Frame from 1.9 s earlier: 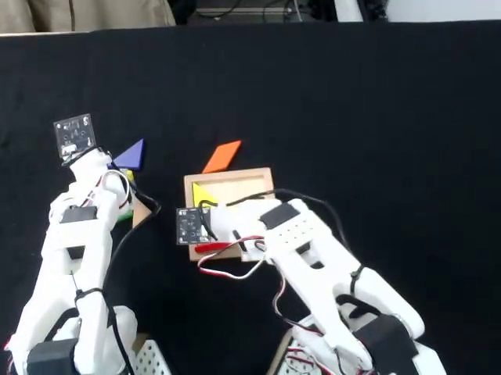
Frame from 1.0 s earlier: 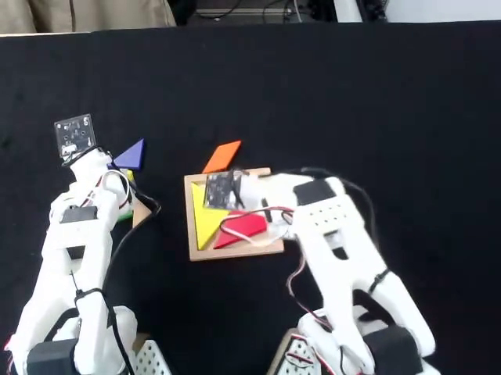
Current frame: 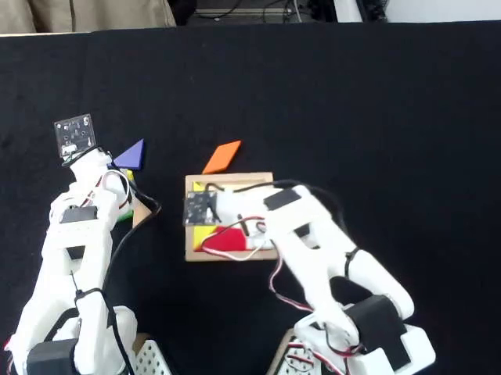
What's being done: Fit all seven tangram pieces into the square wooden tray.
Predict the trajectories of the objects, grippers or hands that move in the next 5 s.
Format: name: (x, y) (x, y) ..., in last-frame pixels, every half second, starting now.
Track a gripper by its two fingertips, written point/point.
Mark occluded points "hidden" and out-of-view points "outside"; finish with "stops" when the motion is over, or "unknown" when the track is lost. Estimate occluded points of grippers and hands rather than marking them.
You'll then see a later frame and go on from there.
large red triangle: (229, 238) (227, 241) (227, 241) (227, 241) (227, 241) (227, 241) (227, 241) (226, 243) (224, 248) stops
orange parallelogram: (222, 157) (222, 157) (222, 158) (233, 161) (259, 165) (276, 166) hidden hidden hidden hidden hidden
right gripper: (250, 227)/(251, 220) (241, 200)/(244, 194) (224, 164)/(230, 159) (225, 163)/(230, 158) (266, 164)/(270, 158) (306, 155)/(310, 150) (291, 161)/(295, 155) (267, 179)/(272, 174) (286, 188)/(291, 182) (288, 193)/(293, 188) (272, 208)/(276, 202)

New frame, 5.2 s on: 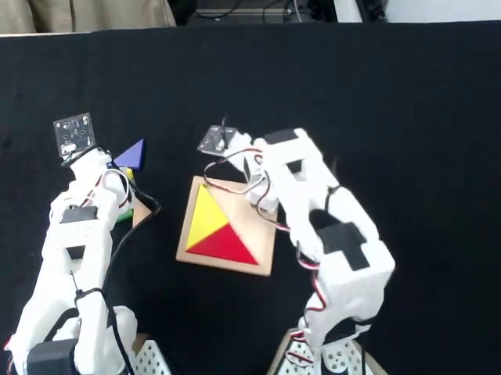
large red triangle: (225, 246) (227, 239) stops
orange parallelogram: hidden hidden hidden hidden hidden (297, 166) (295, 166) (295, 167) (294, 176) (276, 190) (251, 206)
right gripper: (268, 204)/(272, 198) (264, 194)/(268, 188) (280, 186)/(287, 178) (292, 179)/(303, 169) (291, 177)/(305, 167) (297, 177)/(309, 168) (297, 177)/(308, 168) (297, 178)/(308, 168) (293, 183)/(304, 173) (271, 197)/(284, 189) (245, 211)/(259, 202)

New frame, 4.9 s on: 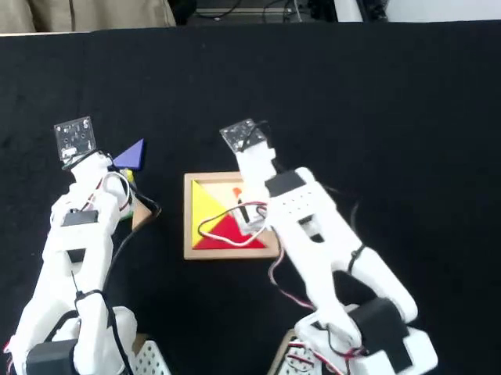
orange parallelogram: (250, 205) (252, 206) (254, 207) (255, 207) (252, 212) (253, 214) (254, 219) (256, 225) (259, 231) (261, 233) (262, 234)
right gripper: (245, 211)/(258, 202) (246, 211)/(259, 202) (247, 211)/(260, 202) (247, 211)/(261, 202) (242, 213)/(258, 204) (237, 208)/(251, 198) (239, 207)/(251, 199) (245, 214)/(255, 207) (251, 220)/(259, 214) (256, 219)/(263, 214) (256, 221)/(263, 215)

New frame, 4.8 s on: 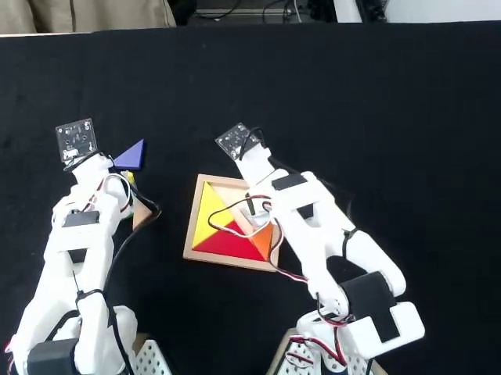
left gripper: (131, 174)/(124, 175) (131, 174)/(124, 175) (131, 174)/(124, 175) (131, 174)/(124, 175) (131, 174)/(124, 175) (131, 174)/(124, 175) (131, 174)/(124, 175) (128, 159)/(121, 160) (150, 159)/(143, 164) (153, 167)/(147, 173) (152, 165)/(146, 171)
right gripper: (257, 220)/(264, 214) (255, 223)/(262, 217) (262, 220)/(269, 215) (271, 218)/(279, 214) (274, 210)/(281, 207) (268, 206)/(275, 203) (260, 200)/(267, 196) (264, 200)/(271, 196) (304, 195)/(312, 193) stops

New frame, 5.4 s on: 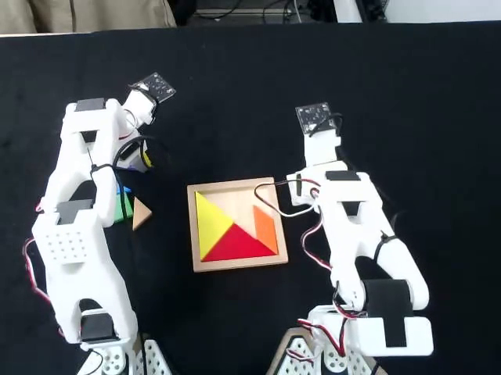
purple triangle: (131, 159) (127, 157) (129, 155) (132, 152) (135, 149) (139, 151) (144, 152) hidden (167, 143) (169, 141) hidden
left gripper: (150, 165)/(144, 170) (133, 164)/(127, 170) (134, 160)/(127, 165) (138, 154)/(132, 158) (142, 148)/(136, 152) (141, 158)/(135, 162) (140, 168)/(134, 172) (169, 165)/(163, 169) (171, 148)/(164, 152) (172, 148)/(166, 152) (187, 149)/(180, 154)

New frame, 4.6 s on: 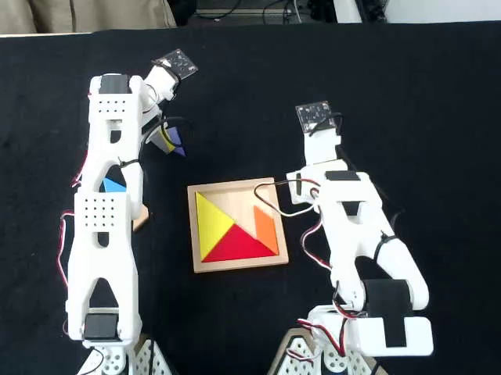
purple triangle: (169, 141) hidden hidden (180, 145) (179, 146) (175, 150) (171, 155) (150, 170) stops
left gripper: (173, 148)/(167, 152) (190, 150)/(184, 154) (192, 155)/(186, 160) (178, 159)/(171, 163) (159, 154)/(152, 158) (172, 148)/(165, 153) (185, 143)/(179, 147) (164, 139)/(157, 144) (146, 162)/(139, 166) (149, 169)/(142, 172) (152, 176)/(145, 179)

